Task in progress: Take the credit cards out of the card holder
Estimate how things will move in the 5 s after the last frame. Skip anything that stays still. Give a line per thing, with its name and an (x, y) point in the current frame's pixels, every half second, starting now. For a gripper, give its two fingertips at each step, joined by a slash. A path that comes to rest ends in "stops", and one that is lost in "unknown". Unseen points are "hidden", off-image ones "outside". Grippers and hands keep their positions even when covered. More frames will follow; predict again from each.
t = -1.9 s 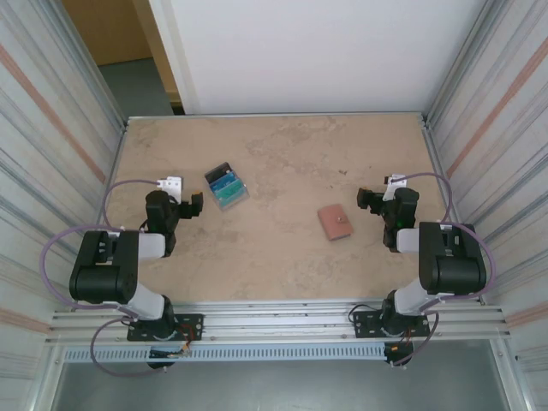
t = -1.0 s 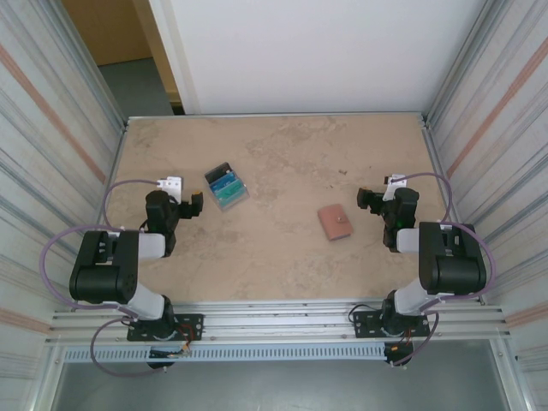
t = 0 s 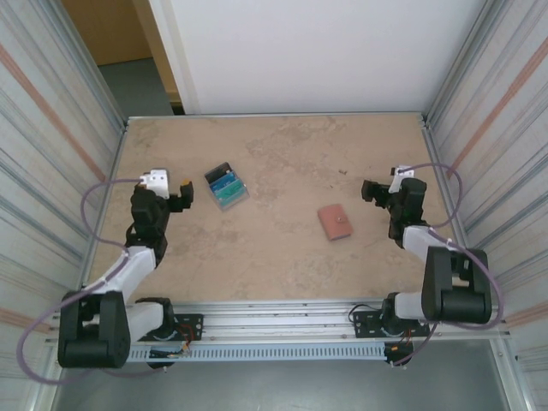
pink card holder: (335, 222) (335, 222) (335, 222) (334, 222) (331, 221) (326, 220) (319, 219) (304, 208) (288, 196) (272, 183) (265, 181)
robot's left gripper: (152, 180)/(183, 179) (151, 181)/(181, 174) (210, 199)/(239, 201) (225, 205)/(253, 207) (232, 202)/(259, 204) (235, 202)/(263, 204) (233, 201)/(261, 202) (228, 199)/(256, 196) (237, 198)/(258, 193) (250, 193)/(266, 189) (257, 188)/(266, 184)
robot's right gripper: (369, 180)/(398, 183) (362, 186)/(392, 192) (340, 219)/(367, 226) (331, 218)/(354, 225) (323, 216)/(339, 223) (323, 222)/(335, 228) (325, 224)/(327, 225) (317, 218)/(317, 219) (299, 200)/(299, 200) (277, 186)/(277, 186) (272, 188)/(272, 188)

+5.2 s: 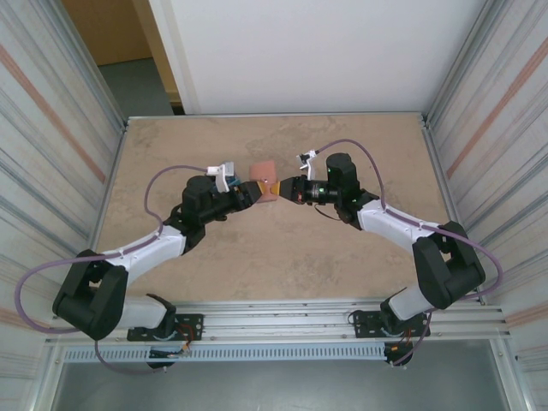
pink card holder: (263, 182) (264, 180) (268, 187) (273, 194) (274, 194) (274, 194) (274, 194) (273, 194) (274, 193) (274, 191) (273, 186)
robot's left gripper: (257, 187)/(264, 184) (258, 185)/(262, 183) (260, 188)/(262, 188) (267, 196)/(269, 197) (269, 197)/(271, 198) (269, 196)/(271, 196) (269, 196)/(271, 197) (269, 196)/(271, 196) (269, 195)/(271, 196) (269, 195)/(271, 195) (266, 187)/(268, 188)
robot's right gripper: (271, 188)/(272, 188) (272, 188)/(272, 188) (271, 190)/(278, 191) (270, 189)/(280, 189) (274, 192)/(283, 193) (270, 190)/(281, 191) (272, 190)/(280, 191) (277, 189)/(279, 190) (284, 190)/(286, 190) (294, 191)/(300, 191) (288, 193)/(299, 195)

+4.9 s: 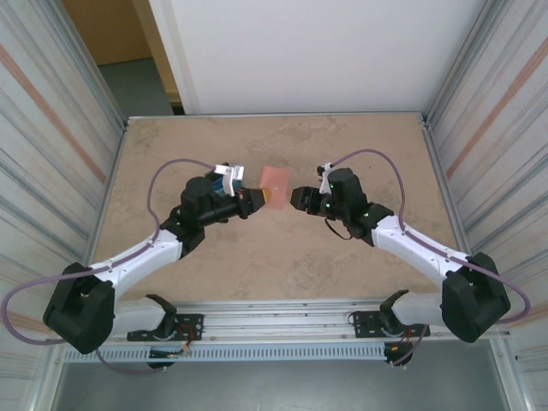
robot's left gripper: (268, 190)/(269, 190) (266, 185)/(267, 186) (267, 184)/(267, 185) (267, 183)/(268, 183) (267, 185)/(269, 184) (274, 190)/(280, 188) (271, 195)/(279, 194) (273, 198)/(277, 198) (274, 199)/(274, 199) (276, 194)/(276, 194) (277, 193)/(278, 193)
robot's right gripper: (290, 194)/(300, 196) (285, 187)/(293, 188) (285, 185)/(291, 185) (283, 183)/(287, 183) (284, 185)/(284, 185) (291, 190)/(292, 190) (293, 194)/(294, 194) (298, 194)/(299, 194) (296, 193)/(297, 193) (295, 193)/(301, 192) (294, 192)/(296, 191)

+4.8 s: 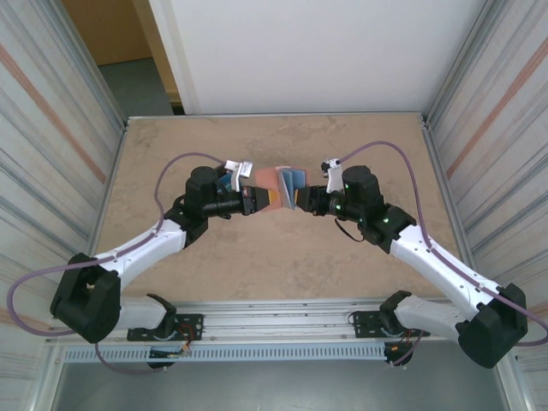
pink card holder: (282, 188) (281, 189) (286, 186) (289, 186) (290, 187) (291, 185) (292, 183) (291, 183) (291, 182) (287, 185) (291, 189)
robot's right gripper: (294, 192)/(301, 191) (294, 192)/(295, 192) (304, 192)/(305, 191) (309, 191)/(311, 191) (300, 191)/(302, 191) (303, 189)/(305, 189) (306, 184)/(309, 184) (306, 184)/(308, 184) (308, 184)/(309, 183) (303, 186)/(304, 186) (310, 186)/(323, 186)

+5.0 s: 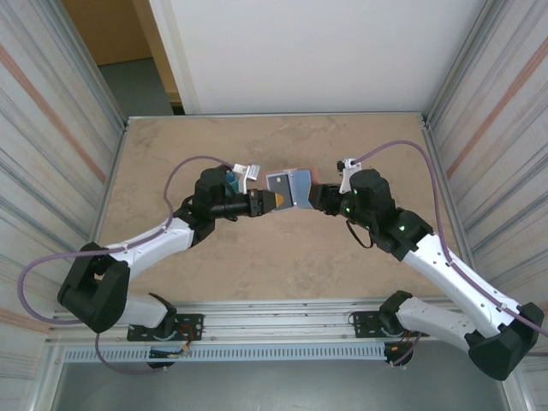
pink card holder: (291, 189) (297, 207) (296, 231) (298, 236) (298, 239) stops
black credit card: (280, 192) (284, 209) (285, 231) (287, 235) (288, 238) (285, 240) (287, 243) (287, 243) (289, 243) stops
robot's left gripper: (282, 197)/(284, 197) (285, 215)/(287, 215) (287, 237)/(289, 237) (289, 242)/(291, 241) (284, 243)/(292, 241) (275, 244)/(284, 242) (269, 247)/(283, 246) (265, 236)/(278, 236) (274, 239)/(280, 239) stops
robot's right gripper: (310, 186)/(323, 186) (333, 195)/(353, 198) (333, 198)/(352, 201) (318, 206)/(334, 209) (311, 216)/(325, 219) (305, 218)/(315, 220) (299, 229)/(307, 231) (296, 237)/(303, 239) (293, 240)/(300, 242) stops

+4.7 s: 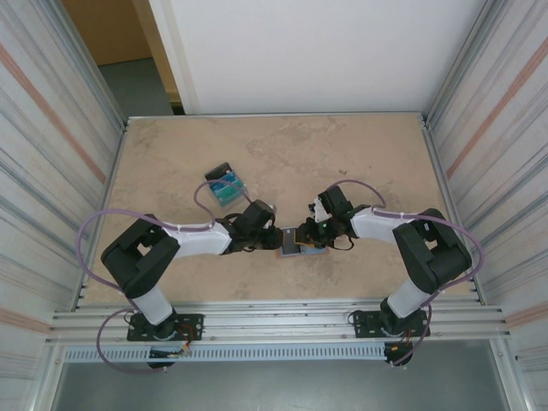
pink card holder: (302, 241) (301, 238) (300, 235) stops
black credit card: (290, 241) (289, 238) (287, 235) (286, 232) (286, 231) (287, 231) (287, 230) (289, 229) stops
robot's left gripper: (275, 237)/(282, 237) (275, 240)/(282, 240) (275, 236)/(280, 236) (275, 231)/(279, 231) (275, 232)/(278, 231) (275, 232)/(278, 232) (276, 233)/(278, 232) (276, 233)/(278, 232) (275, 232)/(279, 231) (289, 222)/(293, 222) (288, 227)/(291, 227)
robot's right gripper: (294, 239)/(299, 241) (293, 237)/(297, 239) (292, 234)/(296, 236) (292, 229)/(294, 230) (290, 225)/(293, 227) (293, 225)/(294, 227) (295, 224)/(296, 225) (299, 223)/(300, 224) stops

